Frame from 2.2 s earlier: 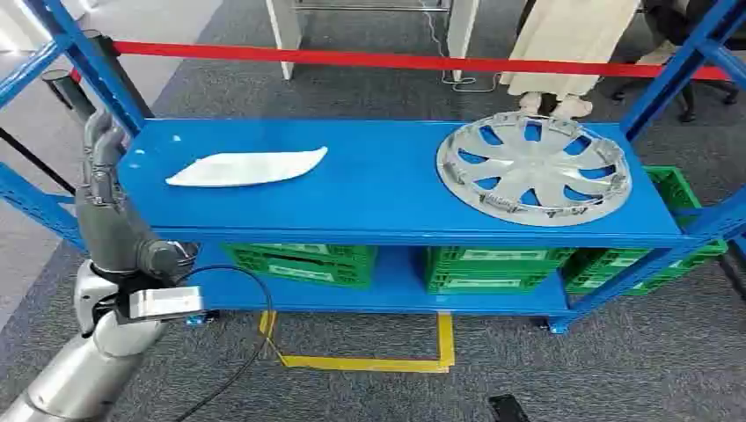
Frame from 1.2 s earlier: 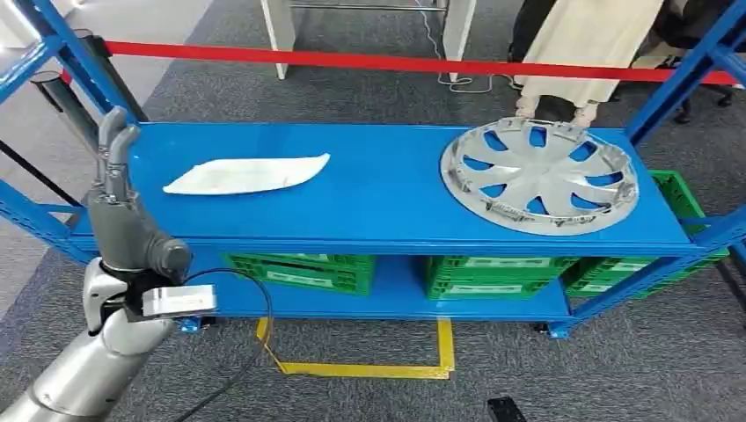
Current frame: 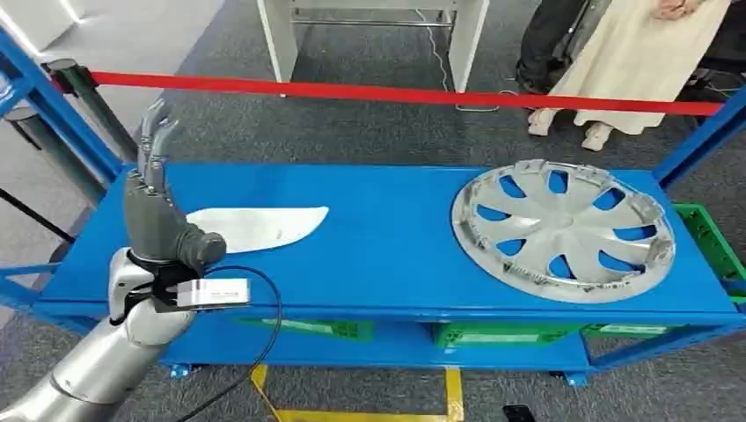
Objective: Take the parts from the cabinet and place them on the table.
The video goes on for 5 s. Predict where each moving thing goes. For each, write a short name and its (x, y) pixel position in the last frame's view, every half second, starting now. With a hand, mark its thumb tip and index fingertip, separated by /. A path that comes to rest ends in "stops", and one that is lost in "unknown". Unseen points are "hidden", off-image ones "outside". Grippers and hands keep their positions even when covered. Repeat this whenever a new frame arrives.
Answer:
white mirror cover: (240, 228) (234, 256) (228, 284) (230, 300) (234, 284) (229, 252) (232, 232) (225, 225) (232, 219) (228, 216) (230, 211)
left robot hand: (219, 244)/(176, 121) (247, 254)/(221, 154) (274, 264)/(267, 188) (288, 270)/(290, 209) (286, 271)/(285, 212) (282, 274)/(286, 215) (289, 274)/(289, 216) (318, 270)/(309, 210) (331, 258)/(322, 198) (306, 245)/(290, 192) (261, 236)/(235, 185)

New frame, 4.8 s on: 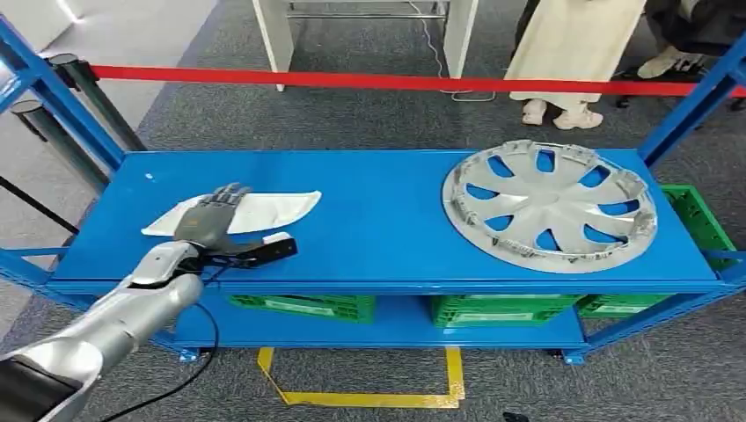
white mirror cover: (232, 212) (226, 210) (223, 192) (197, 176) (188, 149) (140, 116) (117, 141) (117, 162) (134, 181) (141, 188) (146, 193)
left robot hand: (277, 238)/(251, 189) (237, 233)/(211, 180) (193, 222)/(183, 194) (158, 219)/(154, 199) (159, 208)/(144, 192) (172, 200)/(137, 195) (194, 235)/(152, 228) (213, 265)/(167, 256) (230, 292)/(183, 281) (235, 302)/(189, 289) (238, 305)/(191, 293)

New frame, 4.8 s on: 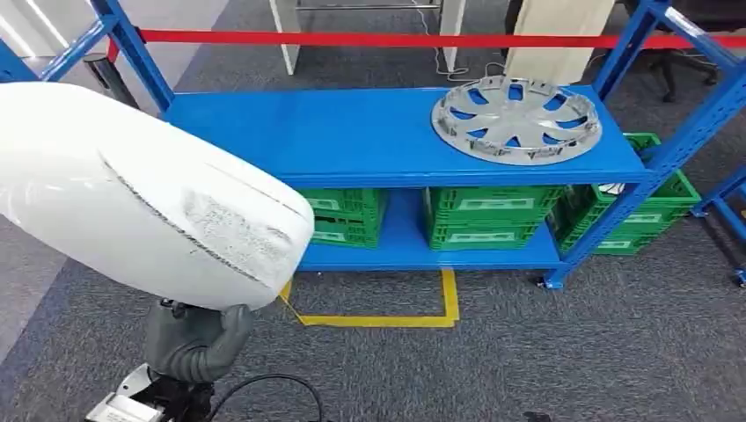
white mirror cover: (149, 195) (142, 191) (151, 193) (152, 193) (146, 192) (138, 189) (150, 191) (154, 198) (156, 204) (158, 210) (162, 208)

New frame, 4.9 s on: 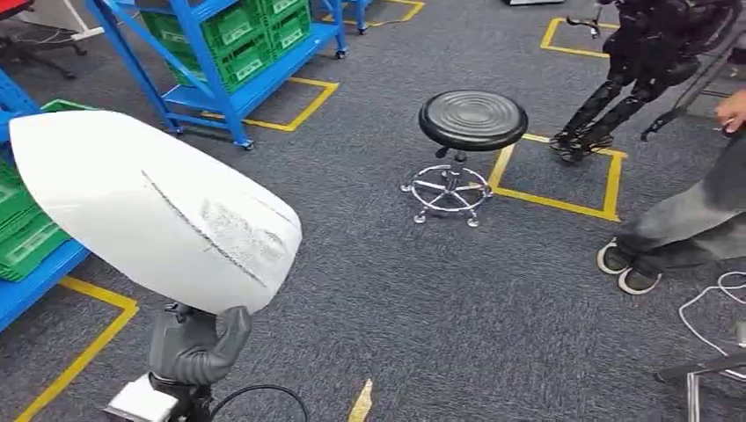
white mirror cover: (160, 209) (170, 207) (181, 204) (166, 205) (145, 205) (79, 222) (56, 226) (49, 228) (42, 231) stops
left robot hand: (240, 309)/(196, 298) (243, 303)/(202, 293) (246, 297)/(209, 287) (236, 288)/(201, 280) (221, 279)/(191, 274) (172, 288)/(139, 287) (147, 289)/(110, 290) (138, 290)/(101, 291) (129, 291)/(92, 293) (120, 291)/(84, 294) (123, 293)/(86, 295)

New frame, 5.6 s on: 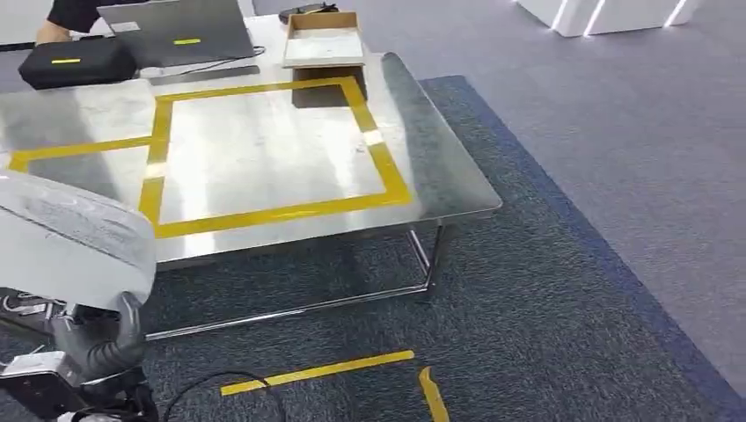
white mirror cover: (42, 235) (40, 230) (39, 228) (38, 230) (34, 231) (27, 234) (9, 245) (7, 244) (22, 238) (29, 233) (29, 233)
left robot hand: (126, 295)/(89, 296) (124, 290)/(87, 291) (121, 287)/(83, 289) (118, 286)/(80, 288) (116, 288)/(77, 290) (107, 293)/(67, 296) (83, 302)/(42, 305) (81, 300)/(39, 303) (96, 295)/(53, 298) (106, 290)/(63, 294) (105, 289)/(64, 293)

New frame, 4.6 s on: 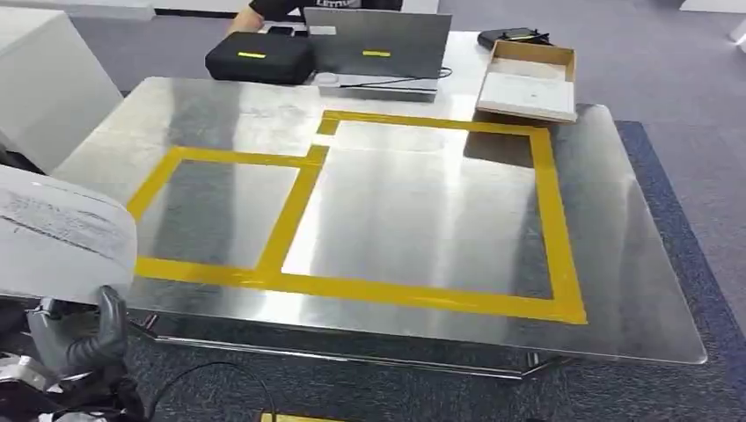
white mirror cover: (30, 232) (31, 233) (48, 241) (104, 274) (151, 299) (174, 296) (184, 270) (203, 238) (215, 208) (215, 176) (225, 147)
left robot hand: (107, 289)/(65, 293) (107, 290)/(67, 293) (121, 293)/(79, 292) (138, 298)/(89, 283) (128, 309)/(92, 277) (109, 324)/(87, 274) (105, 326)/(91, 273) (106, 325)/(94, 271) (141, 318)/(137, 259) (199, 324)/(193, 280) outside

